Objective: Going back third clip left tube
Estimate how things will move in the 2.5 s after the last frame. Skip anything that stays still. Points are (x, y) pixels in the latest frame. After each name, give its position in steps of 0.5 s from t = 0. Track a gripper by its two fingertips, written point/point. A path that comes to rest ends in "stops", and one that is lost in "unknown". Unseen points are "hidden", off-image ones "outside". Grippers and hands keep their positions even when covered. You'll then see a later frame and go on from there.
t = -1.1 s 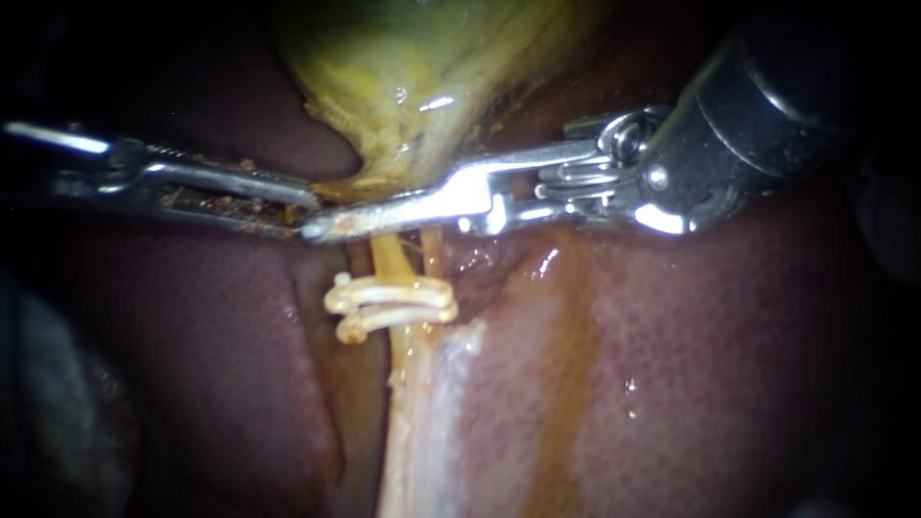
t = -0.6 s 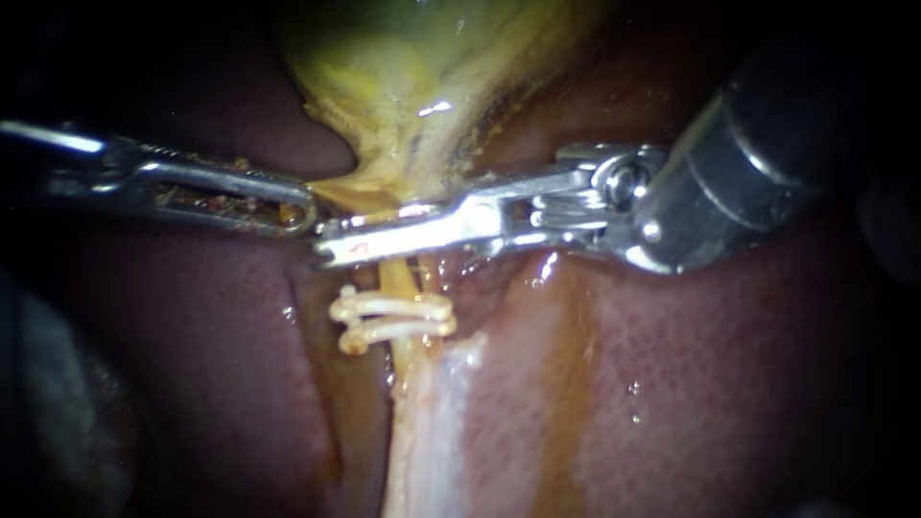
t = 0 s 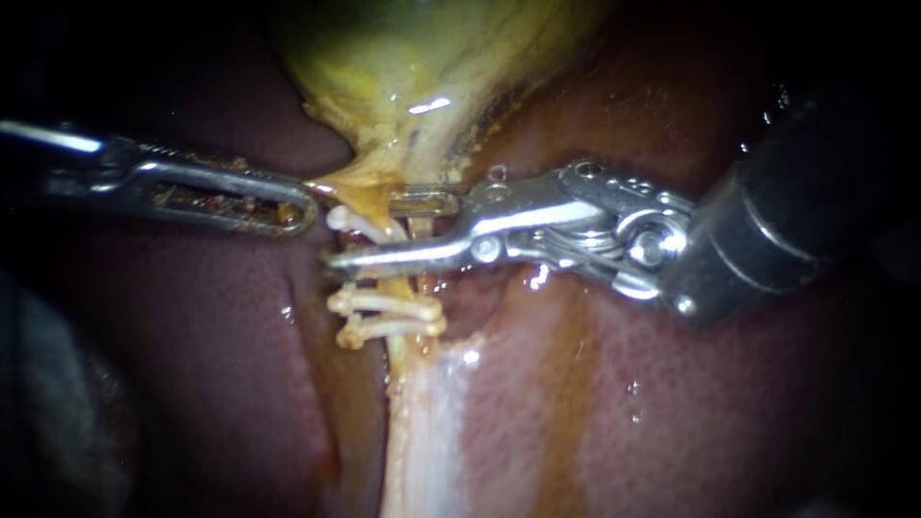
white surgical clip: (366, 226) (358, 252) (357, 256) (355, 260) (382, 275) (409, 289)
white surgical clip: (386, 304) (371, 315) (372, 317) (373, 318) (387, 331) (401, 344)
white surgical clip: (390, 329) (378, 340) (379, 342) (380, 344) (394, 358) (407, 371)
yellowish duct tube: (393, 281) (368, 278) (368, 279) (367, 281) (392, 296) (417, 312)
left gripper: (315, 201)/(308, 224) (308, 203)/(301, 227) (307, 204)/(300, 228) (307, 204)/(299, 229) (350, 219)/(342, 242) (393, 233)/(384, 256)
right gripper: (345, 200)/(325, 268) (396, 203)/(387, 291) (475, 221)/(471, 319) (554, 239)/(555, 347) (558, 242)/(560, 349) (561, 245)/(564, 351)

